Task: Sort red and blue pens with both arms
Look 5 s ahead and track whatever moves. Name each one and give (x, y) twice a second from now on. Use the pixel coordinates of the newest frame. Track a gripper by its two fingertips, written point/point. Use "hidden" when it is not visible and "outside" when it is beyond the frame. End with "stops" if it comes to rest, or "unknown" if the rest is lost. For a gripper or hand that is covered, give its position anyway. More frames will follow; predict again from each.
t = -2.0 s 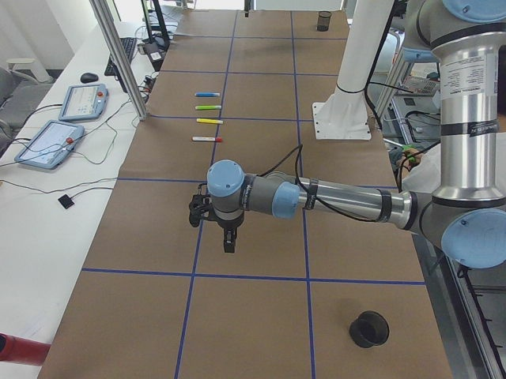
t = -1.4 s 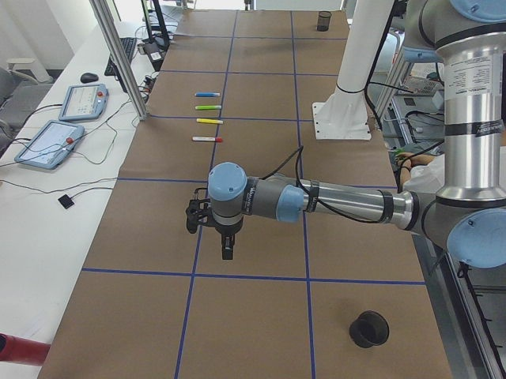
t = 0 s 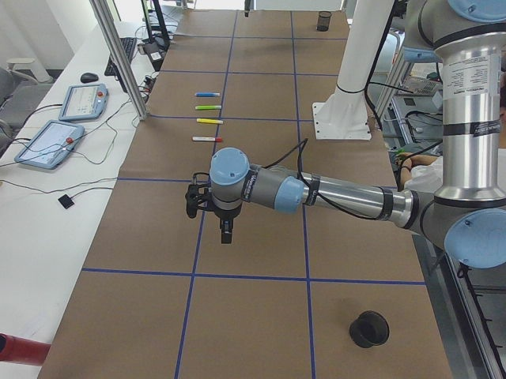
robot's left gripper: (225, 238)/(226, 211) (224, 234)/(225, 208) (224, 229)/(226, 203) (216, 202)/(219, 179) (211, 166)/(214, 148) (210, 144)/(215, 130) (204, 137)/(208, 125) (198, 141)/(203, 131) (199, 144)/(203, 134) (200, 143)/(203, 137) (201, 142)/(202, 139)

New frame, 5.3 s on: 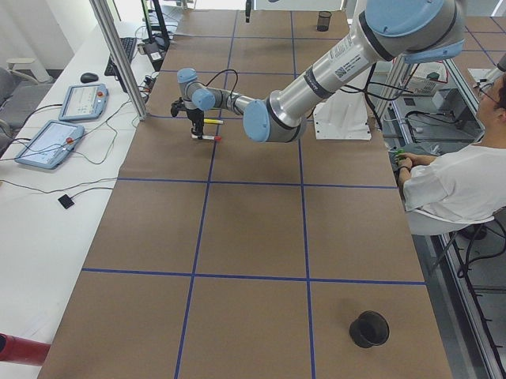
red and white pen: (206, 137) (211, 138) (223, 148) (232, 171) (241, 203) (253, 235) (265, 267) (297, 288) (328, 309) (343, 316) (355, 323)
robot's left gripper: (200, 140)/(201, 138) (202, 133)/(203, 131) (214, 140)/(214, 137) (226, 170)/(226, 167) (233, 202)/(233, 198) (234, 239)/(234, 234) (250, 270)/(250, 264) (286, 298)/(286, 292) (322, 314)/(321, 308) (347, 330)/(345, 324) (356, 332)/(354, 326)

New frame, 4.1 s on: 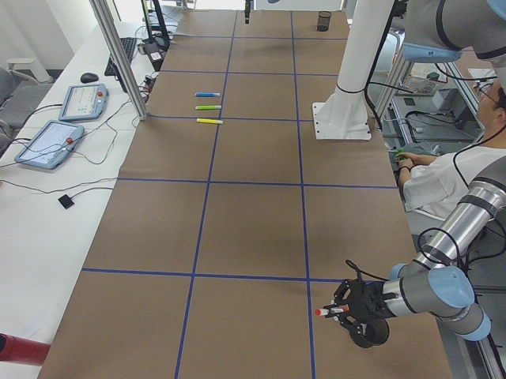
red and white pen: (332, 311) (344, 317) (356, 323) (364, 328) hidden hidden hidden hidden (368, 332) stops
robot's left gripper: (326, 316)/(325, 310) (348, 331)/(346, 324) (357, 332)/(355, 326) (360, 332)/(358, 327) (364, 337)/(359, 325) (352, 350)/(343, 318) (292, 369)/(286, 331) (211, 308)/(211, 276) (189, 262)/(191, 235) (188, 257)/(191, 230) (189, 256)/(191, 229)
robot's right gripper: (249, 25)/(249, 19) (249, 25)/(249, 19) (249, 25)/(249, 19) (249, 25)/(249, 19) (249, 25)/(249, 19) (249, 25)/(249, 19) (246, 27)/(247, 22) (236, 42)/(238, 35) (228, 67)/(229, 60) (214, 84)/(216, 75) (207, 89)/(211, 82)

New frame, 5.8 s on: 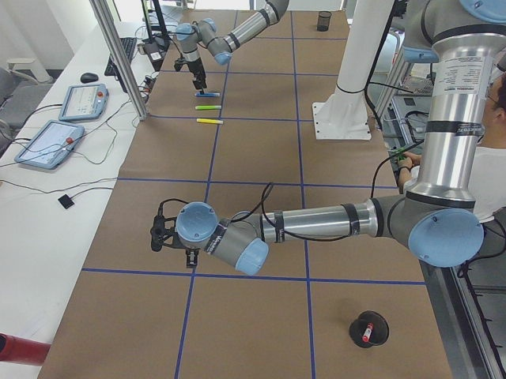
blue pen: (207, 95) (207, 95) (207, 95) (207, 95) (205, 91) (206, 77) (216, 56) (226, 36) (244, 25) (263, 16) (281, 6)
robot's left gripper: (190, 257)/(193, 230) (189, 251)/(192, 225) (186, 251)/(189, 225) (186, 250)/(189, 224) (185, 248)/(188, 222) (184, 238)/(186, 213) (186, 229)/(188, 205) (187, 230)/(189, 206) (187, 231)/(189, 207) (189, 226)/(191, 203) (189, 224)/(191, 202)
robot's right gripper: (204, 95)/(207, 89) (207, 98)/(209, 92) (208, 98)/(210, 94) (209, 98)/(210, 95) (208, 96)/(208, 94) (206, 84)/(207, 83) (213, 61)/(214, 60) (227, 41)/(228, 40) (240, 24)/(241, 23) (262, 12)/(262, 11) (285, 8)/(285, 7)

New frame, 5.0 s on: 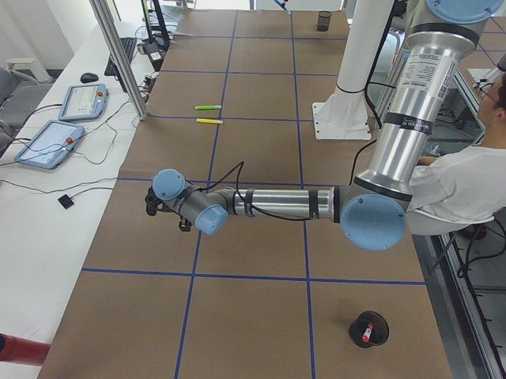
blue pen: (281, 6) (302, 5) (309, 6) (316, 6) (319, 7) (322, 9) (321, 14) (322, 18) stops
robot's right gripper: (286, 8)/(286, 7) (303, 6)/(303, 5) (310, 6)/(310, 5) (315, 5)/(316, 4) (321, 5)/(321, 3) (323, 5)/(324, 4) (323, 6)/(324, 4) (321, 7)/outside outside outside (253, 7)/(252, 1)

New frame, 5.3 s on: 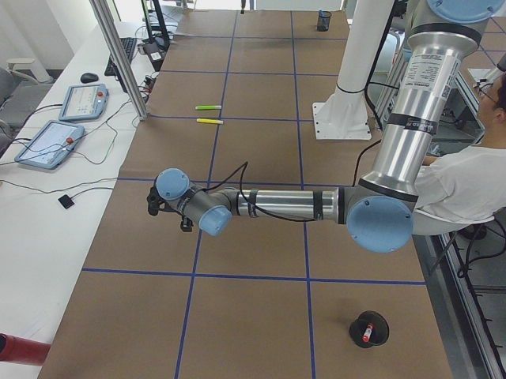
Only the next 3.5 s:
robot's left gripper: (190, 225)/(192, 202) (188, 238)/(192, 216) (187, 253)/(193, 231) (184, 260)/(193, 238) (181, 257)/(190, 233) (181, 254)/(191, 231) stops
robot's right gripper: (244, 15)/(244, 8) (240, 23)/(240, 17) (242, 28)/(242, 21) (243, 26)/(242, 19) stops

